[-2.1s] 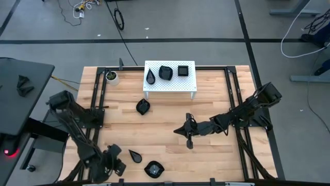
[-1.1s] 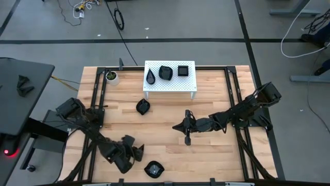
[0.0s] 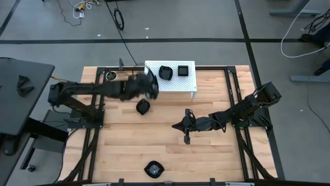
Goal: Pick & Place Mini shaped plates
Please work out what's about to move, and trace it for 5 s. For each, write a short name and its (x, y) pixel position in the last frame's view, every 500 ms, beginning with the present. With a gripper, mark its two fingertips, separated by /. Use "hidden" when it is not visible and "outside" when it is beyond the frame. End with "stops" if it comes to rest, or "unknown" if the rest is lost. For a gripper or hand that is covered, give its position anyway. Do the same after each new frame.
black teardrop plate: (154, 85) (152, 82) (151, 78) stops
robot's left gripper: (152, 84)/(152, 84) (149, 73)/(150, 73) (147, 73)/(150, 74) (143, 79)/(145, 80) (140, 82)/(140, 82) (126, 101)/(126, 101) (128, 108)/(133, 110) (134, 106)/(137, 107) (140, 114)/(140, 114) (143, 116)/(143, 116) (136, 104)/(141, 106)

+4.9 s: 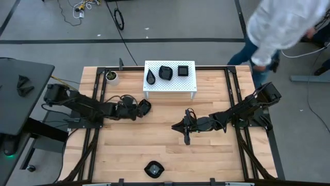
black leaf-shaped plate: (144, 107) (147, 108) (154, 120) (160, 120) (166, 119) (170, 107) (169, 81) (166, 69) (166, 72) stops
robot's left gripper: (136, 105)/(141, 106) (142, 107)/(143, 108) (149, 116)/(149, 116) (157, 116)/(157, 116) (161, 116)/(161, 116) (161, 117)/(164, 121) (159, 121)/(162, 127) (158, 122)/(161, 128) (157, 124)/(160, 130) (147, 151)/(149, 157) (151, 161)/(152, 167)
robot's right gripper: (172, 128)/(172, 127) (172, 128)/(172, 127) (172, 127)/(172, 125) (169, 123)/(171, 117) (172, 116)/(173, 113) (174, 109)/(174, 109) (171, 68)/(171, 68) (168, 62)/(168, 60) (167, 83)/(167, 78) (182, 149)/(180, 146) (181, 143)/(181, 141)

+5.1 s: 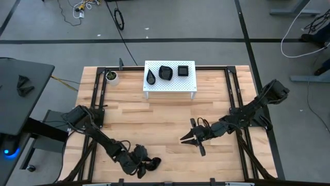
black leaf-shaped plate: (153, 164) (155, 165) (157, 167) (157, 167) (157, 167) (157, 167) (157, 167) (158, 166) (160, 159) (165, 143) (167, 139)
robot's left gripper: (152, 161)/(153, 166) (152, 164)/(152, 164) (157, 141)/(157, 141) (154, 148)/(154, 148) (144, 169)/(144, 171) (149, 160)/(151, 168) (152, 159)/(153, 164) (154, 161)/(154, 163) (161, 150)/(161, 150) (163, 136)/(163, 136) (164, 132)/(164, 133)
robot's right gripper: (181, 143)/(180, 140) (179, 139)/(179, 137) (179, 138)/(179, 136) (179, 138)/(179, 136) (178, 137)/(178, 134) (178, 137)/(178, 134) (178, 137)/(178, 134) (179, 137)/(178, 134) (177, 135)/(176, 132) (168, 138)/(168, 131) (169, 136)/(170, 130)

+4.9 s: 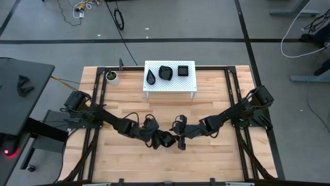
black leaf-shaped plate: (167, 139) (169, 139) (173, 136) (167, 100) (165, 71) stops
robot's left gripper: (164, 132)/(164, 133) (165, 132)/(166, 133) (166, 127)/(167, 131) (156, 127)/(158, 131) (157, 128)/(159, 132) (157, 129)/(159, 132) (157, 128)/(159, 132) (157, 125)/(159, 129) (157, 126)/(159, 129) (157, 126)/(159, 129) (153, 121)/(154, 123)
robot's right gripper: (169, 136)/(169, 130) (170, 134)/(170, 131) (175, 130)/(175, 130) (171, 90)/(171, 90) (170, 67)/(171, 66) (168, 91)/(170, 86) (200, 117)/(199, 113) (203, 121)/(202, 117) (208, 111)/(207, 106) (207, 115)/(206, 111) (207, 116)/(206, 111)

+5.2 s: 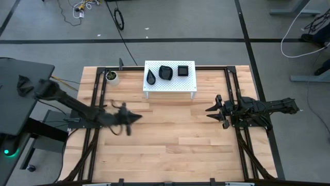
robot's left gripper: (143, 117)/(143, 117) (129, 108)/(129, 108) (130, 102)/(130, 102) (130, 102)/(130, 103) (130, 103)/(130, 103) (130, 102)/(130, 103) (130, 102)/(130, 103) (129, 102)/(129, 102) (129, 106)/(129, 106) stops
robot's right gripper: (207, 115)/(206, 111) (207, 116)/(205, 111) (206, 116)/(205, 111) (206, 116)/(205, 111) (207, 111)/(206, 107) (207, 107)/(206, 103) stops

